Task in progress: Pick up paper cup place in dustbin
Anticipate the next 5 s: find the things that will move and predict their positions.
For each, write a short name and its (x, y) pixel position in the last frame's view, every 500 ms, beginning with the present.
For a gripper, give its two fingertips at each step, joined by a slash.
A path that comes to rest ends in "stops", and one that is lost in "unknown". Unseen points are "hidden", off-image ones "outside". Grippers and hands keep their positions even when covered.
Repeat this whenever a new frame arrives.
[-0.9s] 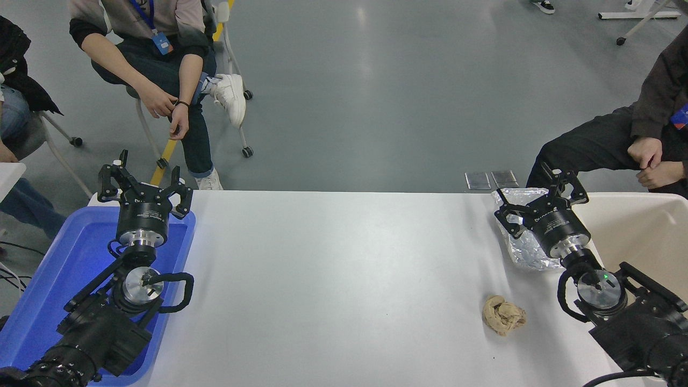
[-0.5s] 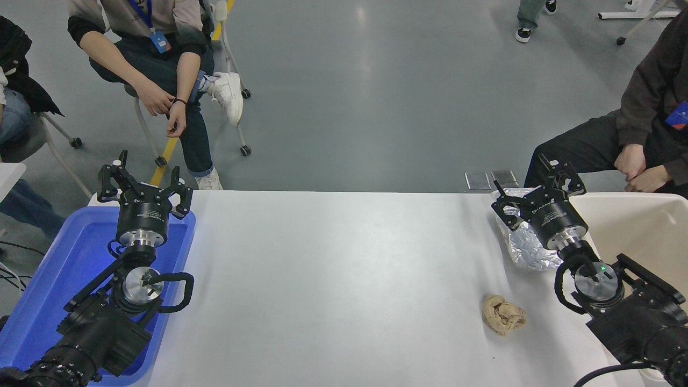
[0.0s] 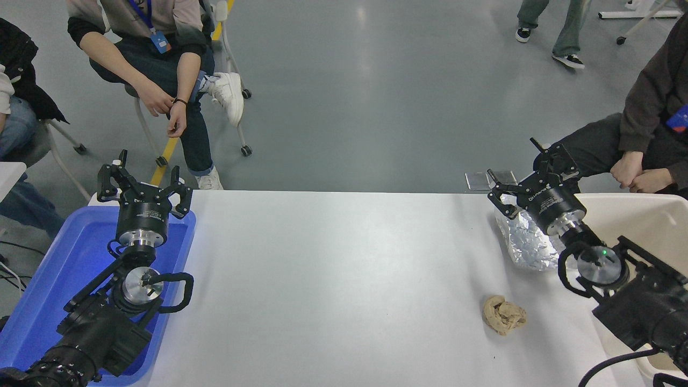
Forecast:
white paper cup: (639, 332) (639, 332) (639, 332) (639, 332) (639, 332) (639, 332) (639, 332) (639, 332) (640, 334) (643, 323) (654, 253)
right gripper: (488, 171)/(532, 139) (512, 159)/(518, 117) (518, 171)/(507, 145) (538, 215)/(514, 218) (576, 229)/(517, 236) (676, 256)/(613, 263) (680, 301)/(633, 299) (678, 332)/(645, 325) (662, 340)/(652, 332) (660, 324)/(654, 317) (682, 252)/(677, 247)

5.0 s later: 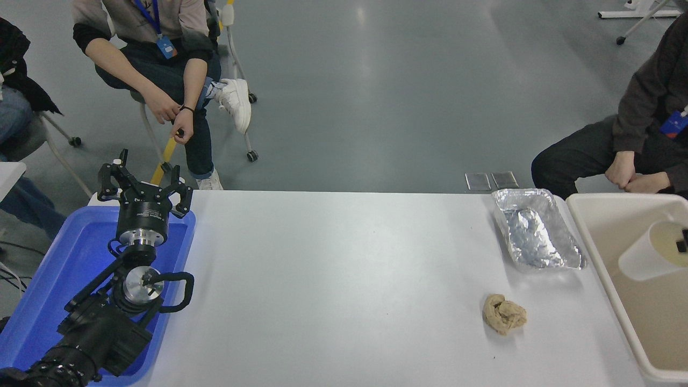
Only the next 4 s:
white paper cup: (655, 252) (666, 192) (683, 206) hidden (656, 283) hidden hidden hidden hidden
right gripper: (683, 250)/(677, 245) outside outside outside (662, 285)/(656, 281) (653, 282)/(640, 278) (637, 259)/(615, 255) (612, 219)/(571, 220) (548, 199)/(495, 204)

